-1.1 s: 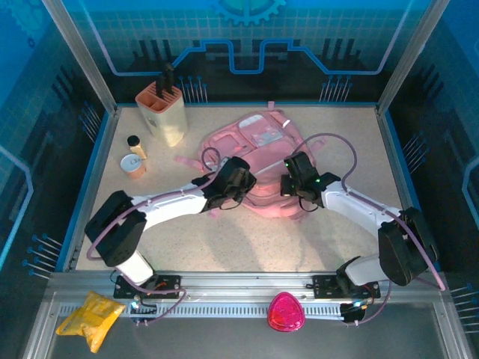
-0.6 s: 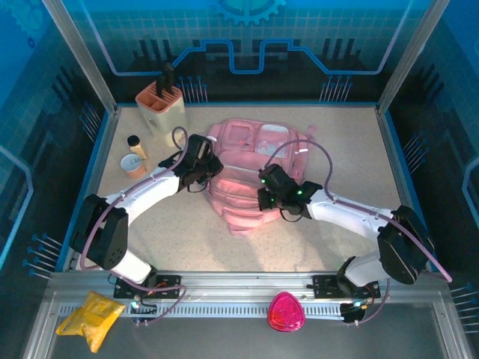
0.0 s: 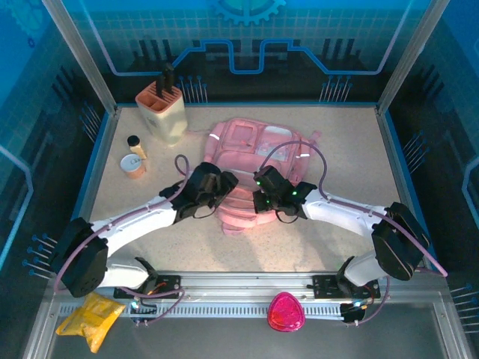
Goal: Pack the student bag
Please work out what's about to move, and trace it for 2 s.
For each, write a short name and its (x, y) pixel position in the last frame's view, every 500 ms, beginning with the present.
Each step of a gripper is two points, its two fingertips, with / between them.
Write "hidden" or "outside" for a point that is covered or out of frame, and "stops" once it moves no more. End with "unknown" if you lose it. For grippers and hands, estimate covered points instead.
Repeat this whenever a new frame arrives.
robot's left gripper: (225, 192)/(234, 181) (244, 190)/(247, 185) (240, 182)/(241, 181) (235, 176)/(236, 176) (173, 176)/(195, 160)
robot's right gripper: (259, 198)/(259, 198) (260, 198)/(260, 198) (272, 192)/(272, 192) (275, 182)/(276, 182) (314, 162)/(340, 167)

